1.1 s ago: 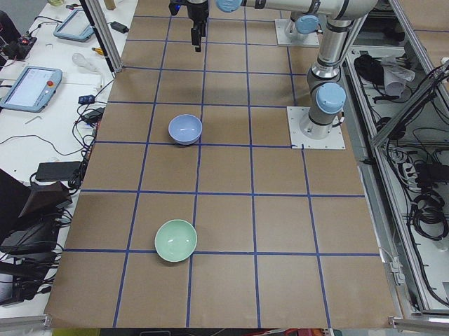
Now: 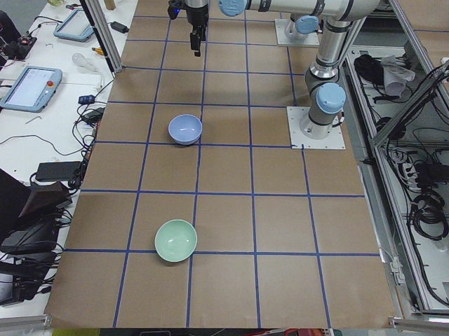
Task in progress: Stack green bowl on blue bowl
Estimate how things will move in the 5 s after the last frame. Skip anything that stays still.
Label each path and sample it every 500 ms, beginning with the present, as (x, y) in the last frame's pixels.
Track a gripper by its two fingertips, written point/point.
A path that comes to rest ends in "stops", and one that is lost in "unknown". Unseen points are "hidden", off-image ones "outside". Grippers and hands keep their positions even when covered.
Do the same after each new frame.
green bowl: (175, 241) (175, 241) (175, 241) (175, 241) (175, 241) (175, 241) (175, 238) (170, 221) (170, 183) (172, 153) (175, 141)
robot's left gripper: (198, 57)/(203, 43) (198, 83)/(208, 68) (197, 142)/(216, 127) (186, 202)/(211, 196) (183, 231)/(207, 230) (185, 240)/(207, 241) (193, 242)/(199, 242) (192, 228)/(193, 228) (189, 183)/(190, 183) (196, 138)/(197, 138) (198, 121)/(199, 121)

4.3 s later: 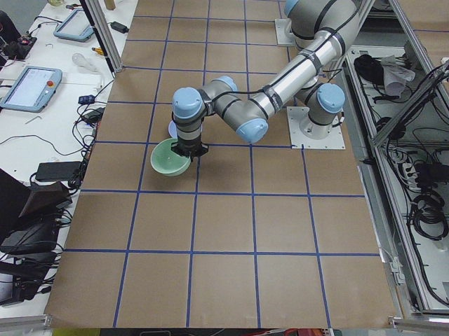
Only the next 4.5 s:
green bowl: (170, 158) (174, 146) (177, 134) (181, 122) (183, 124) (184, 126) stops
robot's left gripper: (192, 153)/(193, 153) (198, 126)/(199, 126) (197, 121)/(198, 121) (197, 124)/(199, 124) (192, 123)/(203, 123) (189, 104)/(210, 100) (197, 85)/(217, 76) (204, 64)/(216, 51) (206, 52)/(210, 38) (205, 51)/(209, 37)

